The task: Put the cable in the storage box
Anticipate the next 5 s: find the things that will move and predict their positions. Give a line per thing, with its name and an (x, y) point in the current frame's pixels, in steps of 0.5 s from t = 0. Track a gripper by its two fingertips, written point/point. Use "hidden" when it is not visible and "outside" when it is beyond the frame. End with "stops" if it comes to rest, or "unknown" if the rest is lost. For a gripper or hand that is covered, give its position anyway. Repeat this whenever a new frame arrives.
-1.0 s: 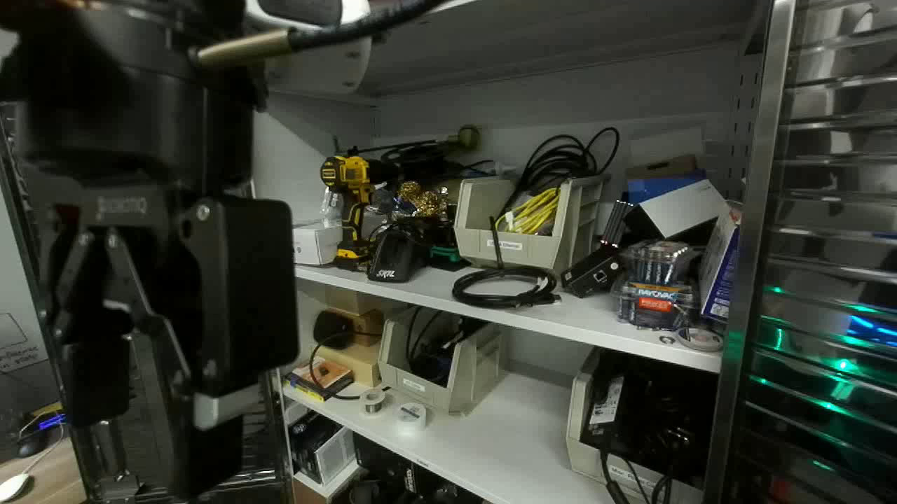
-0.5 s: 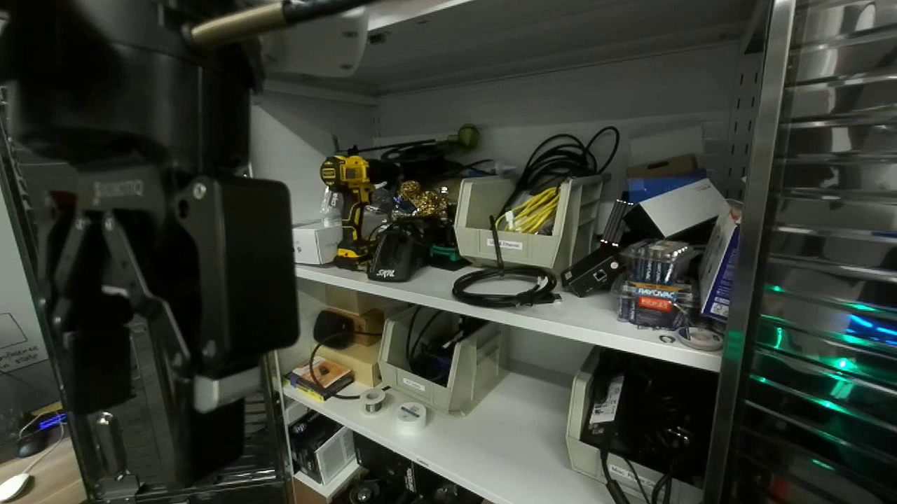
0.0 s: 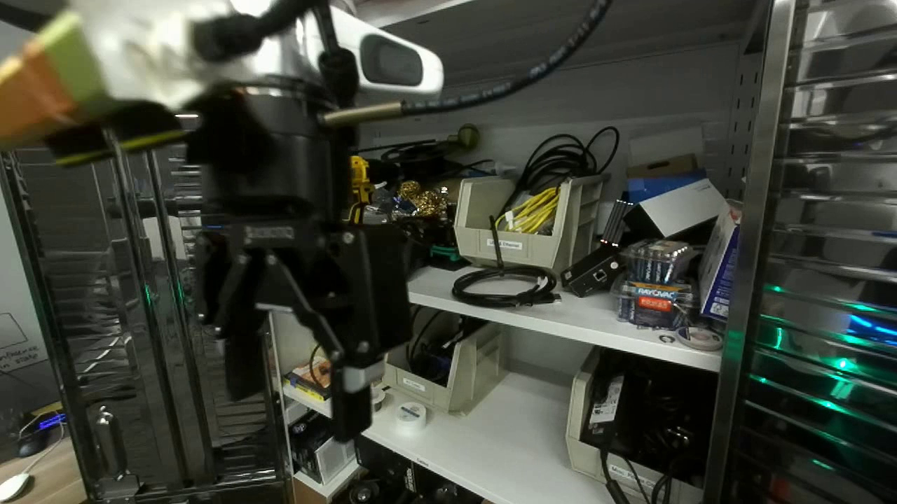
coiled black cable: (505, 287) (505, 287) (505, 287) (505, 287) (493, 290) (477, 293) (460, 297) (469, 262) (488, 212) (504, 199) (522, 198)
gripper: (350, 435)/(250, 400) (487, 318)/(417, 311) (523, 291)/(474, 273) (539, 300)/(496, 279) (532, 304)/(500, 289) (520, 314)/(510, 309) (497, 323)/(487, 319) (487, 240)/(477, 237) (521, 196)/(510, 196) (538, 191)/(528, 192) (552, 179)/(543, 181)

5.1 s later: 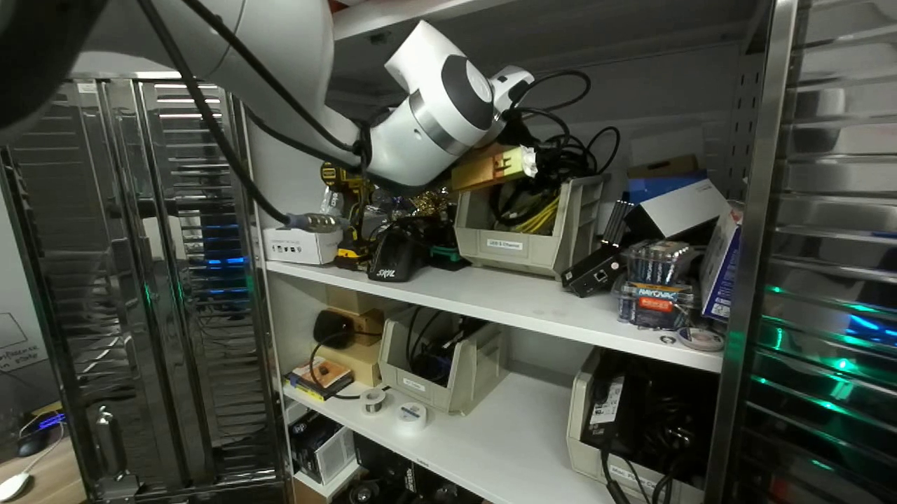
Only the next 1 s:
gripper: (559, 183)/(549, 186) (567, 179)/(535, 190) (520, 193)/(478, 206)

